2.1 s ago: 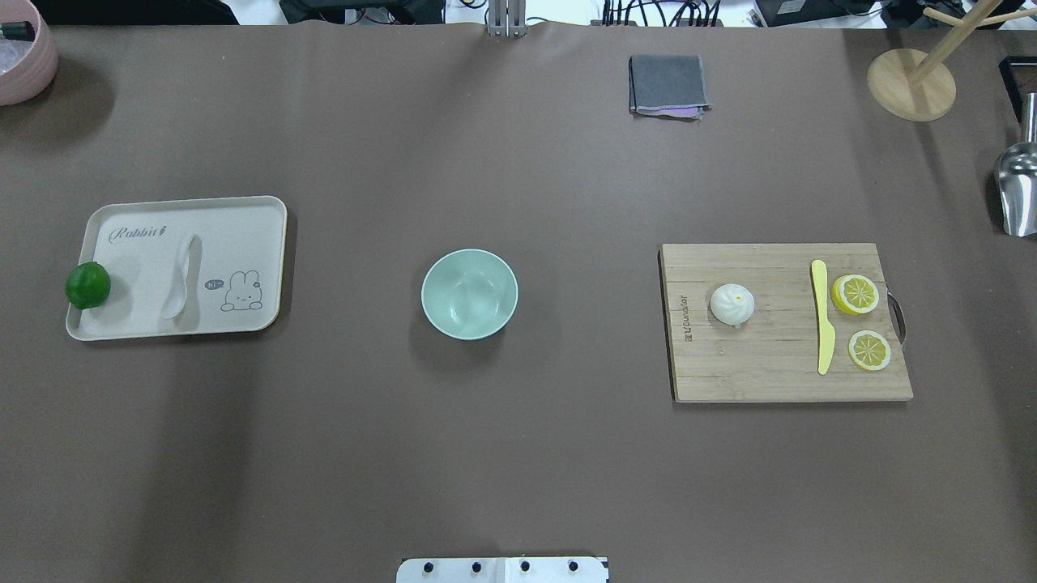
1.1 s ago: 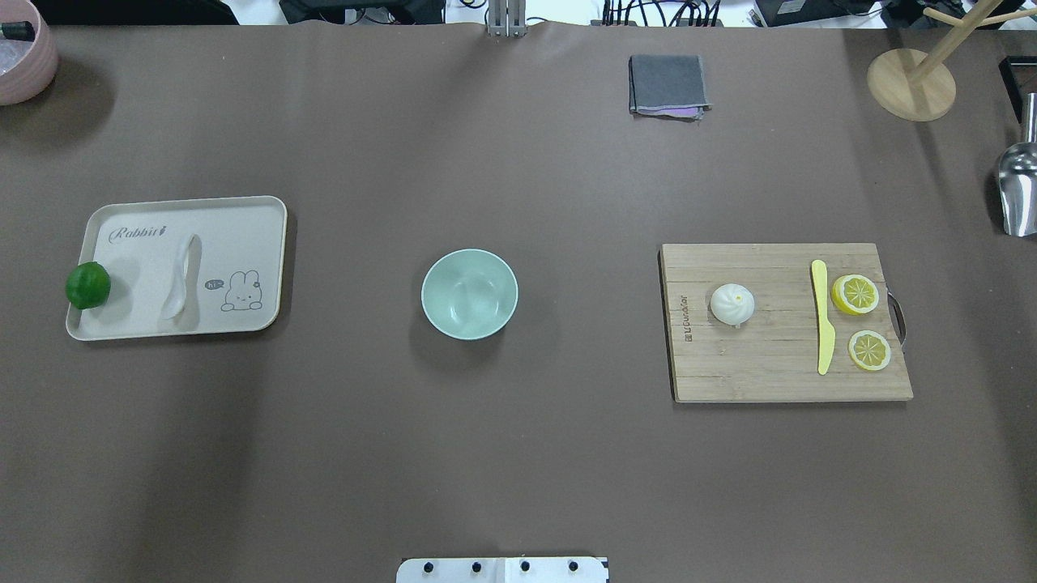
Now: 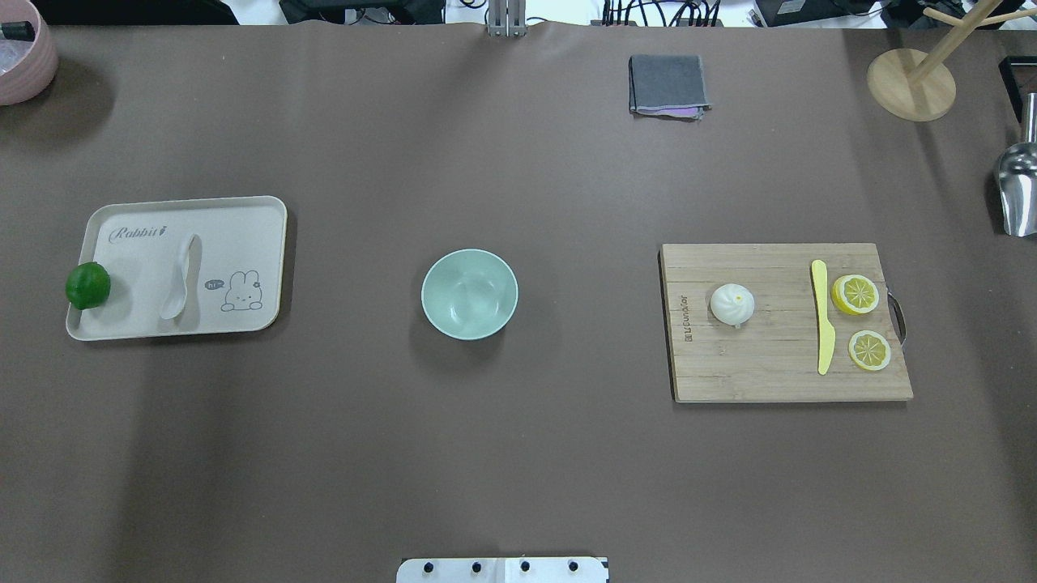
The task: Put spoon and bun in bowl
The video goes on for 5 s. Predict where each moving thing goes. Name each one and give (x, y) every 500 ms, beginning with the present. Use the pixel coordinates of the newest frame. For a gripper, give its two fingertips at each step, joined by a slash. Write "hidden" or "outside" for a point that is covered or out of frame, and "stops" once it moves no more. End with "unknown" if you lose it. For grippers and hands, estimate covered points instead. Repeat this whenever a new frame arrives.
white ceramic spoon: (178, 280) (178, 280) (178, 280) (178, 280) (178, 280) (178, 280) (178, 280) (179, 280) (184, 278) (237, 261) (334, 246)
robot's left gripper: outside outside outside outside outside/(59, 186) (121, 232)/(178, 232) (157, 246)/(205, 246) (168, 250)/(202, 250) (183, 250)/(194, 250) (246, 221)/(257, 220) (362, 208)/(372, 206)
robot's right gripper: outside outside outside outside (975, 198)/(1022, 195) (867, 196)/(917, 193) (812, 202)/(864, 199) (804, 201)/(856, 198) (795, 205)/(847, 202) (773, 204)/(826, 202) (740, 231)/(794, 228)

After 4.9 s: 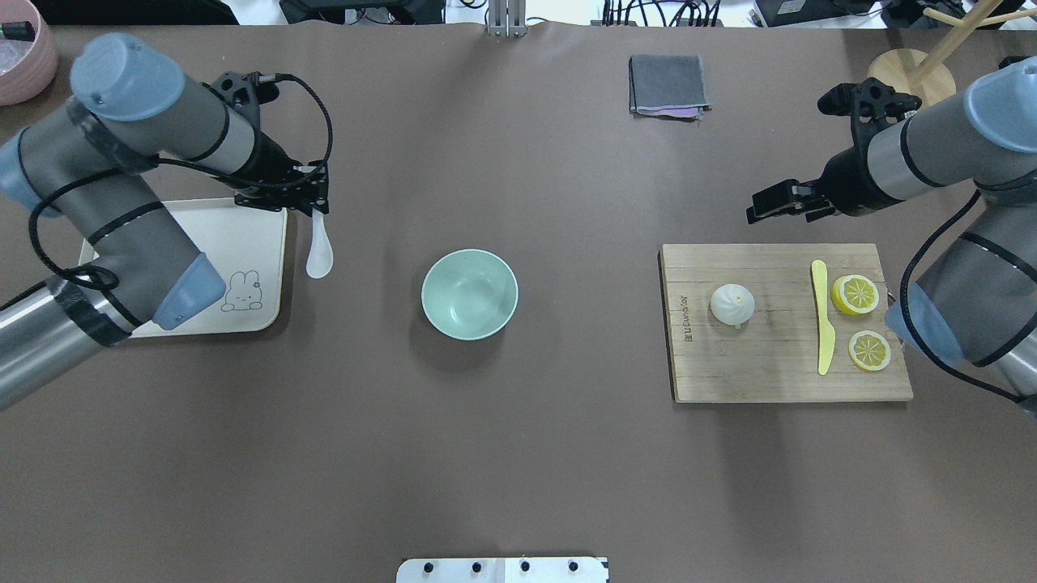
white ceramic spoon: (319, 246) (397, 246) (449, 263) (472, 285) stops
white steamed bun: (732, 303) (732, 303) (732, 303) (732, 303) (731, 304) (725, 304) (617, 266) (508, 272) (474, 286) (469, 313) (470, 321)
robot's left gripper: (343, 208)/(353, 206) (420, 214)/(430, 212) (443, 227)/(454, 224) (439, 237)/(481, 225) (431, 237)/(487, 222) (424, 226)/(481, 209) (252, 158)/(308, 137) (67, 147)/(123, 133) (23, 149)/(80, 135) (16, 151)/(74, 138) outside/(18, 177)
robot's right gripper: (744, 225)/(798, 222) (724, 260)/(776, 253) (717, 278)/(768, 270) (718, 291)/(765, 282) (721, 299)/(747, 294) (717, 296)/(723, 295) (617, 257)/(623, 256) (483, 266)/(489, 266) (462, 265)/(472, 265) (480, 272)/(533, 274) (646, 223)/(709, 220)

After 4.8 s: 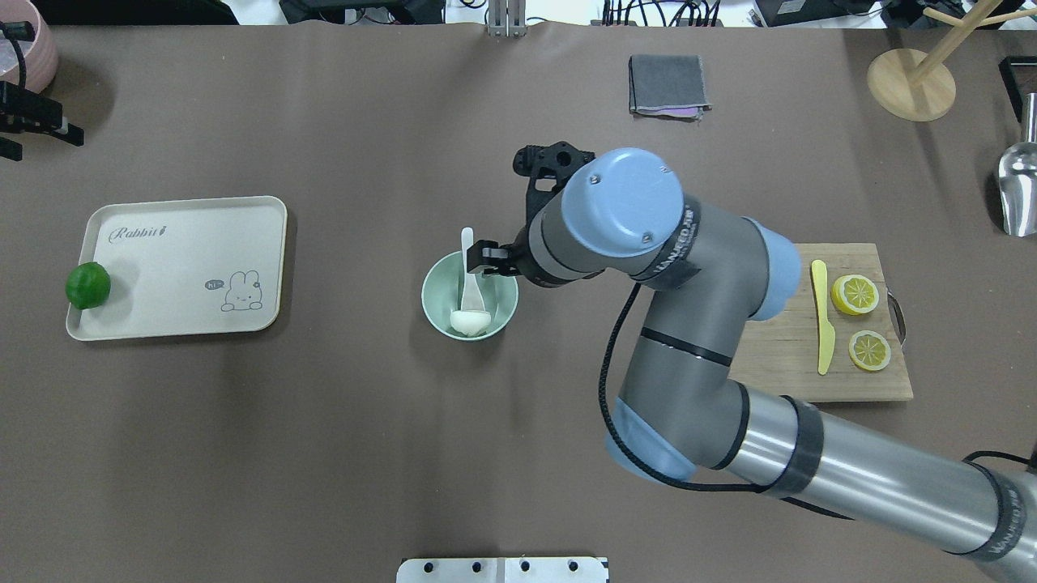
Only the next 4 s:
robot's left gripper: outside/(57, 147) outside outside outside outside outside stops
robot's right gripper: (544, 251)/(610, 252) (789, 202)/(851, 190) (1009, 192)/outside outside outside outside stops

